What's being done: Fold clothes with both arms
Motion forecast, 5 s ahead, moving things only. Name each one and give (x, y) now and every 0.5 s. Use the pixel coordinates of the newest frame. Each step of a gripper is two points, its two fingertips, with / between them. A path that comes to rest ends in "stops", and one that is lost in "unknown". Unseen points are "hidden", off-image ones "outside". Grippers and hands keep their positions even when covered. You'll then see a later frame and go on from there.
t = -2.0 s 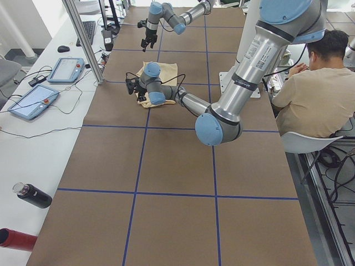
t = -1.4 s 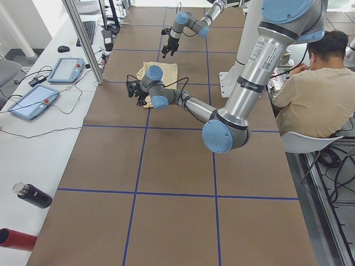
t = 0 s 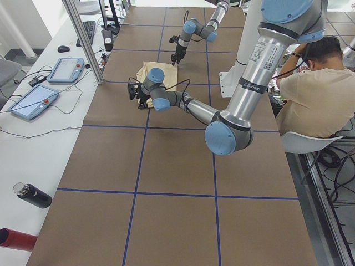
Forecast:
pale yellow shirt: (158, 84) (158, 84) (170, 79) (184, 75) (194, 71) (194, 70) (194, 70) (194, 70) (193, 71) (191, 71) (189, 73)
robot's left gripper: (139, 108)/(138, 99) (139, 108)/(138, 99) (141, 98)/(140, 88) (164, 76)/(162, 64) (187, 82)/(184, 70) (193, 90)/(190, 80) (193, 92)/(191, 84) (195, 92)/(193, 85) (196, 92)/(194, 87) (193, 88)/(192, 88) (171, 90)/(171, 90)
robot's right gripper: (173, 65)/(178, 63) (175, 64)/(175, 64) (187, 57)/(187, 57) (213, 59)/(213, 59) (223, 56)/(224, 56) (217, 47)/(221, 43) (195, 47)/(201, 45) (187, 48)/(193, 46) (186, 49)/(193, 46) stops

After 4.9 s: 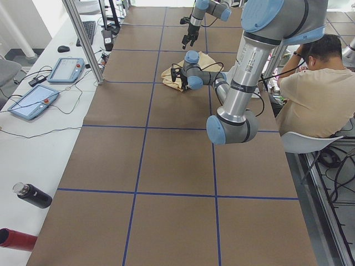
pale yellow shirt: (190, 71) (181, 78) (175, 83) stops
robot's left gripper: (176, 89)/(176, 89) (147, 91)/(147, 91) (138, 92)/(138, 88) (137, 94)/(137, 88) (139, 95)/(139, 89) (141, 96)/(142, 89) (141, 96)/(142, 89) (142, 95)/(142, 88) (163, 96)/(161, 89) (195, 96)/(191, 90) (205, 97)/(202, 92)
robot's right gripper: (184, 50)/(191, 47) (182, 51)/(189, 49) (185, 58)/(192, 55) (194, 69)/(202, 66) (194, 73)/(203, 72) (193, 75)/(201, 74) (196, 76)/(199, 75) (198, 75)/(198, 75) (198, 71)/(199, 71) stops

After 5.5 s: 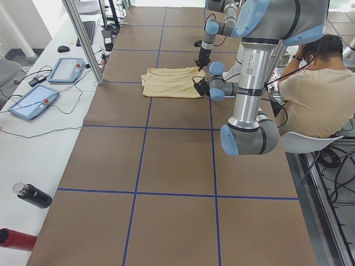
pale yellow shirt: (173, 83) (173, 82) (174, 82) (171, 82) (167, 82) (165, 83) (163, 83) (163, 83) (161, 85) stops
robot's left gripper: (204, 93)/(204, 93) (205, 85)/(205, 85) (203, 71)/(203, 71) (171, 78)/(171, 78) (156, 86)/(156, 86) (151, 91)/(151, 91) (150, 95)/(150, 95) (150, 93)/(150, 93) (146, 93)/(146, 93) (141, 95)/(140, 91) (139, 95)/(137, 90)
robot's right gripper: (199, 71)/(200, 71) (199, 70)/(200, 70) (194, 60)/(195, 60) (168, 65)/(168, 65) (158, 70)/(158, 70) (155, 73)/(156, 72) (153, 73)/(154, 72) (150, 74)/(154, 73) (147, 71)/(152, 70) (145, 68)/(150, 67) (153, 75)/(158, 73)

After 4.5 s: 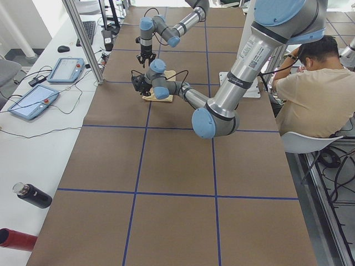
robot's left gripper: (141, 95)/(140, 91) (139, 95)/(137, 90) (139, 97)/(137, 91) (139, 99)/(137, 93) (138, 100)/(137, 94) (139, 110)/(139, 104) (135, 129)/(137, 123) (137, 150)/(140, 143) (147, 163)/(149, 156) (148, 172)/(154, 154) (151, 176)/(157, 159)
robot's right gripper: (144, 68)/(150, 66) (153, 75)/(158, 73) (156, 76)/(156, 76) (147, 73)/(147, 73) (135, 61)/(135, 61) (137, 45)/(137, 45) (144, 26)/(144, 26) (162, 18)/(162, 18) (175, 15)/(175, 15) (175, 15)/(175, 13) (176, 14)/(177, 10)

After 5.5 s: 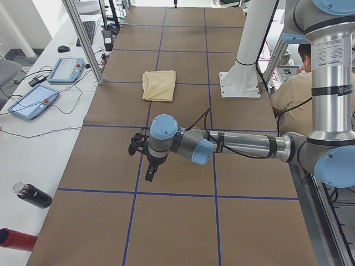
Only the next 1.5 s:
robot's left gripper: (150, 178)/(157, 160) (151, 178)/(159, 161) (150, 175)/(158, 157) (148, 169)/(156, 152)

